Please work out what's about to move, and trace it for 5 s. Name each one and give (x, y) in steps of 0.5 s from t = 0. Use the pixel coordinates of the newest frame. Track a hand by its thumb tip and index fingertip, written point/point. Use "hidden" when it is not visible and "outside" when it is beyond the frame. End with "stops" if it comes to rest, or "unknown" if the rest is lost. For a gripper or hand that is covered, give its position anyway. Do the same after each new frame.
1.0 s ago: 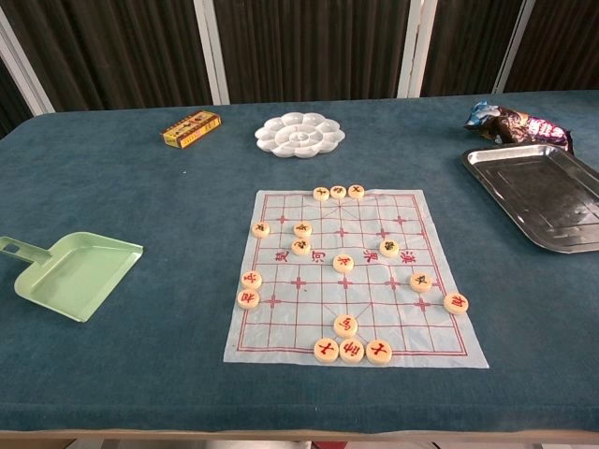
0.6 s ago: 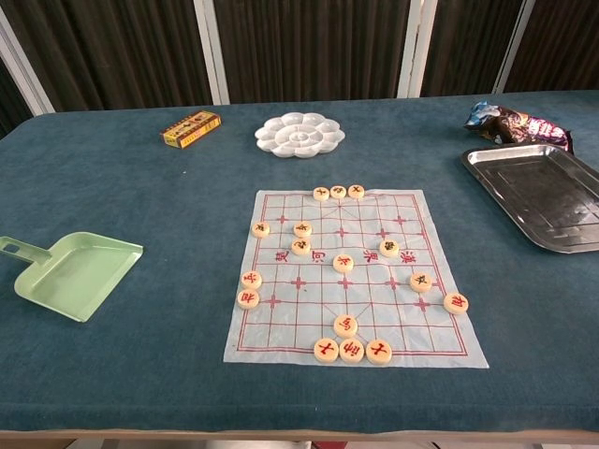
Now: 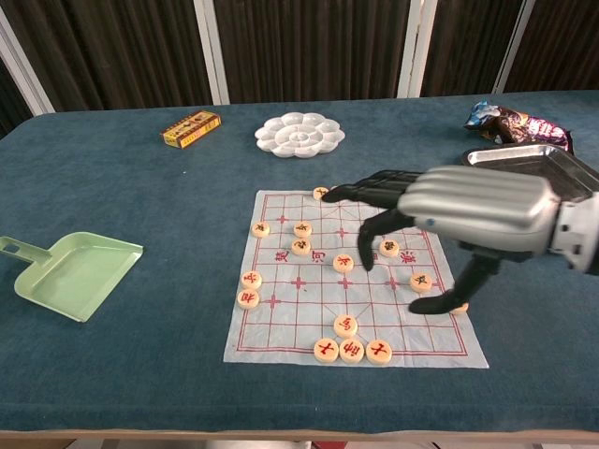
round xiangqi piece with red horse character: (345, 326) (345, 326) (345, 326) (344, 325) (346, 317) (351, 297) (347, 286) (323, 282) (311, 283) (317, 279) (317, 277)
silver and black robot hand: (411, 308)/(369, 268) (378, 319)/(343, 289) (361, 330)/(335, 306) (356, 334)/(335, 314) (357, 327)/(337, 307) (362, 307)/(343, 287) (357, 297)/(339, 276) (332, 292)/(316, 272) (319, 292)/(305, 272) (325, 288)/(310, 268) (327, 284)/(308, 265)

